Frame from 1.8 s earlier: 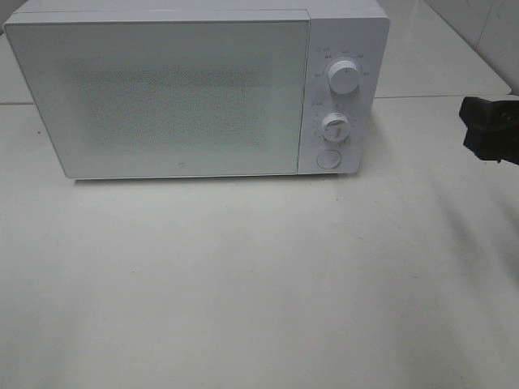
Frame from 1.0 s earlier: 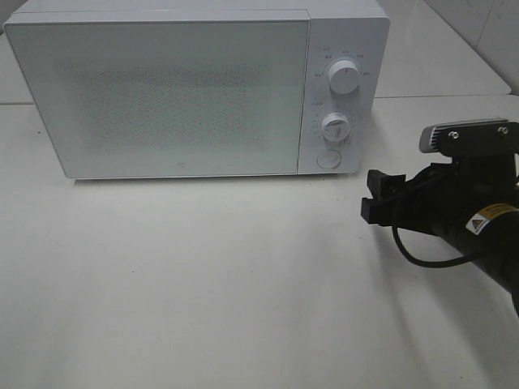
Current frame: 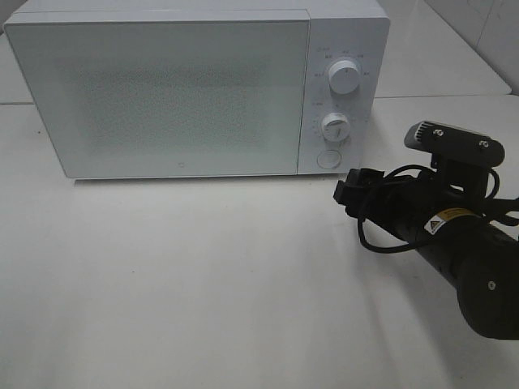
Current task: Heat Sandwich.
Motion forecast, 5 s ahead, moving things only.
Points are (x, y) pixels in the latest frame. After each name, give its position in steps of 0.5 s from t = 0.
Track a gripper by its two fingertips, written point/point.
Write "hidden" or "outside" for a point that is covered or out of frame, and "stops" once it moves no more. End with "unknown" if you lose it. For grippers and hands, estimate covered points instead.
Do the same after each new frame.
white microwave door: (168, 97) (168, 97) (168, 97) (168, 97) (168, 97) (167, 101) (165, 109) (163, 117) (143, 138) (102, 169) (69, 194)
black robot gripper: (346, 196)/(352, 192) (375, 180)/(378, 185) (379, 183)/(381, 188) (362, 174)/(363, 179) (345, 166)/(346, 171) (333, 160)/(334, 165) stops

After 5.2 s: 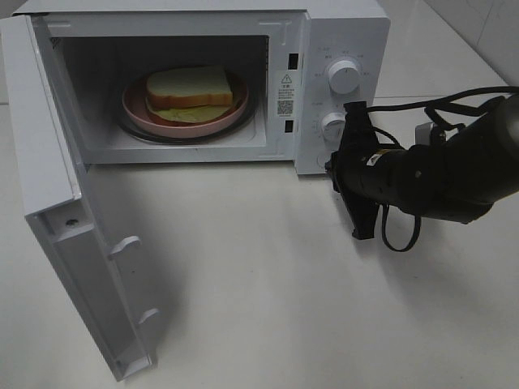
black robot gripper: (329, 164)/(330, 169) (319, 185)/(322, 189) (314, 218)/(318, 220) (327, 242)/(329, 238) (341, 250)/(335, 231) (334, 236)/(333, 209) (326, 223)/(331, 186) (290, 164)/(294, 130) (255, 148)/(256, 116) (230, 149)/(231, 116) (215, 146)/(215, 117)

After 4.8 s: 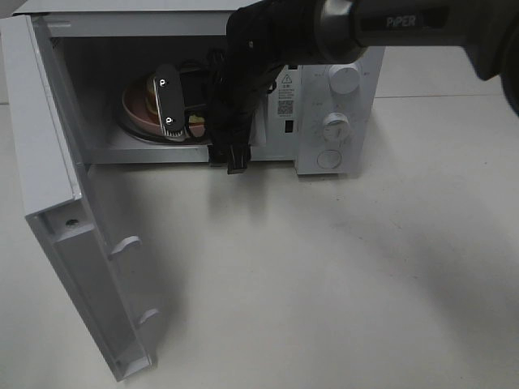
pink plate with sandwich: (186, 102) (192, 98) (199, 93) (200, 95) (200, 99) (197, 101) (194, 108) (197, 121) (217, 140) (251, 169) (292, 186)
black robot gripper: (216, 150)/(217, 116) (213, 141)/(213, 118) (210, 131)/(210, 121) (209, 132)/(209, 124) (209, 138)/(208, 130) (210, 142)/(209, 134) (214, 148)/(212, 140) (227, 160)/(225, 152) (257, 179)/(254, 171) (301, 205)/(299, 197) (352, 223)/(350, 215)

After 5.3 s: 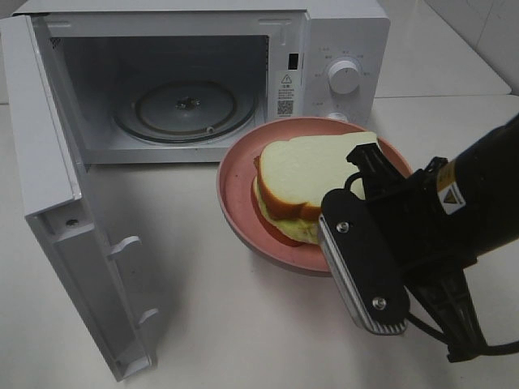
pink plate with sandwich: (316, 195) (349, 201) (382, 202) (427, 195) (465, 192) (493, 193) (515, 186) (517, 176) (517, 189) (517, 208) (517, 227)
black robot gripper: (383, 233)/(380, 225) (419, 239)/(416, 231) (447, 242)/(445, 234) (472, 240)/(472, 232) (490, 239)/(492, 231) (503, 241)/(506, 233) (516, 233)/(517, 225) (517, 219)/(517, 212) (513, 226)/(513, 219) (504, 237)/(506, 230) (496, 249)/(499, 242)

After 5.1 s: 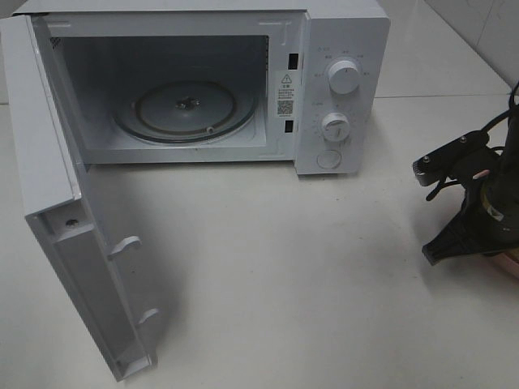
black robot gripper: (495, 251)/(497, 245) (492, 254)/(495, 247) (490, 256)/(493, 250) (481, 259)/(496, 247) (463, 261)/(507, 237) (459, 238)/(517, 217) (465, 223)/(517, 206) (469, 216)/(517, 201) outside outside outside

